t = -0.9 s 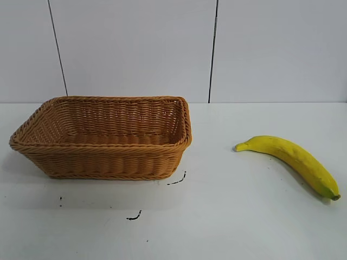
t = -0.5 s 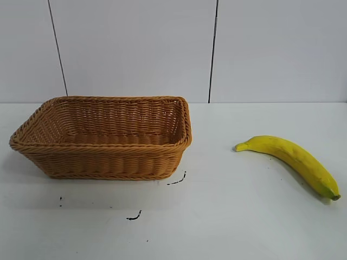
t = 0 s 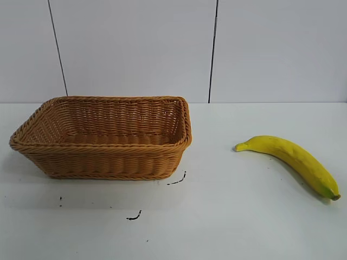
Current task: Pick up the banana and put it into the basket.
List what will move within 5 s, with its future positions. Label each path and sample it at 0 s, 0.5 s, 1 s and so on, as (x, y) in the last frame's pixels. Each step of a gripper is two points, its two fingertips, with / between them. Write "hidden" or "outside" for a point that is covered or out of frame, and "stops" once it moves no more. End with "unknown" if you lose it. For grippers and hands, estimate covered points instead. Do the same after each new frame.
yellow banana: (295, 160) (295, 160) (295, 160) (295, 160) (295, 160) (295, 160) (295, 160) (295, 160) (297, 153) (297, 99) (274, 48)
black robot gripper: outside outside outside (307, 90)/(345, 79) (299, 110)/(335, 98) (284, 145)/(317, 132) (279, 161)/(311, 149) (278, 167)/(307, 155) (285, 161)/(308, 149) (289, 106)/(310, 95) (267, 56)/(288, 45)

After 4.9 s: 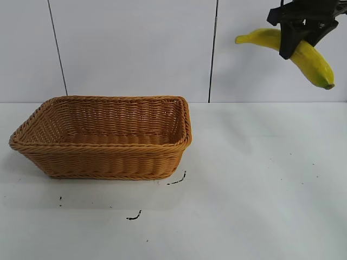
yellow banana: (292, 51) (217, 39) (115, 57) (105, 95) (102, 111) (99, 127) (98, 134) stops
black robot gripper: (285, 59)/(306, 49) (211, 47)/(229, 35) (115, 68)/(128, 55) (97, 107)/(113, 95) (94, 122)/(110, 110) (96, 98)/(128, 80) (133, 78)/(173, 66) (214, 67)/(255, 66) (262, 66)/(305, 67) (290, 67)/(322, 68) (343, 64)/(346, 66)

